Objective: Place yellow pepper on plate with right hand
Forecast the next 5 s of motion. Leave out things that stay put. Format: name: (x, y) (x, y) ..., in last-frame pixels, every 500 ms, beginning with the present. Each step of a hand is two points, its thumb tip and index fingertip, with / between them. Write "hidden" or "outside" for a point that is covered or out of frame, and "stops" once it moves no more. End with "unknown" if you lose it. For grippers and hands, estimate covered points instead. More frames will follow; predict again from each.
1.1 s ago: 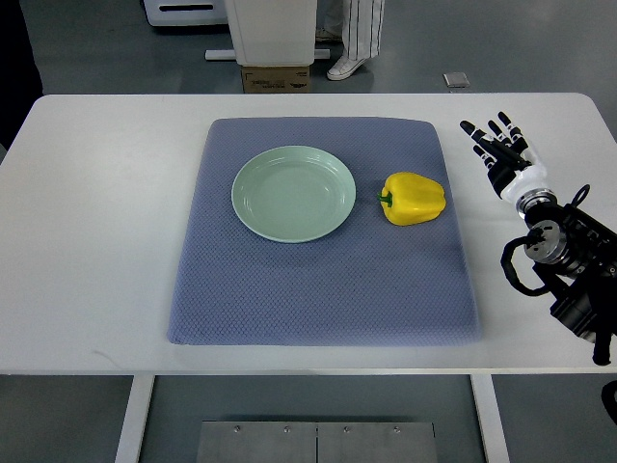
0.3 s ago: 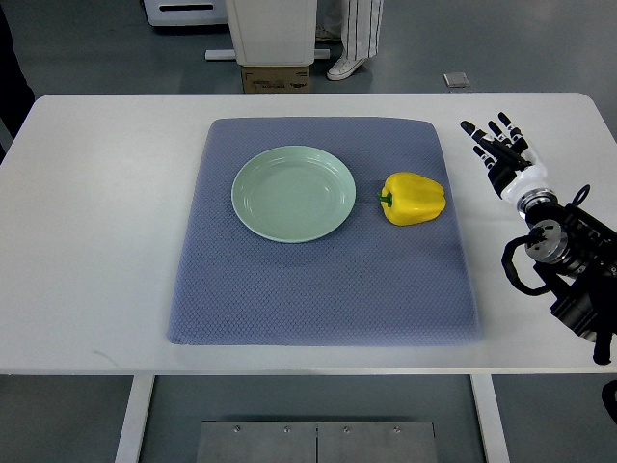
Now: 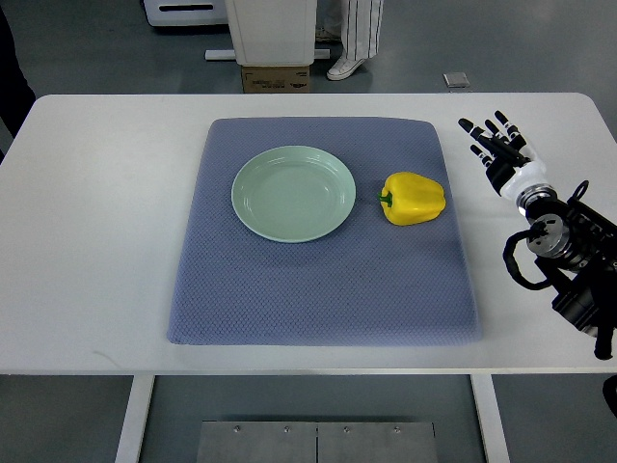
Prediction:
yellow bell pepper: (413, 199) (413, 199) (413, 199) (413, 199) (413, 199) (413, 199) (413, 199) (413, 199) (413, 199) (407, 196) (376, 190)
right robot hand: (460, 122)/(497, 113) (485, 92)/(525, 82) (492, 94)/(532, 83) (456, 106)/(492, 74) (428, 147)/(442, 82) (434, 207)/(421, 133) (429, 222)/(409, 149) (421, 225)/(399, 155) (411, 229)/(388, 169) (400, 221)/(387, 170) (368, 213)/(358, 163)

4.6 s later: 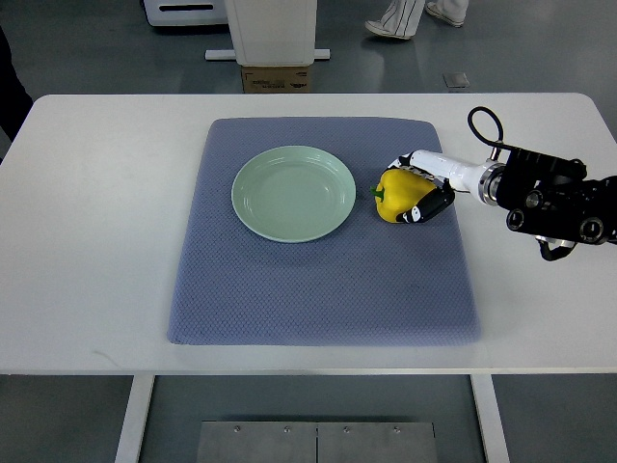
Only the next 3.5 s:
yellow bell pepper: (406, 196) (369, 189) (333, 182) (305, 178) (288, 197) (284, 206) stops
right robot hand: (398, 219)/(387, 170) (361, 212)/(351, 162) (323, 205)/(316, 154) (295, 201)/(289, 149) (282, 219)/(271, 147) (269, 182)/(276, 104) (330, 129)/(356, 83) (389, 89)/(428, 72)

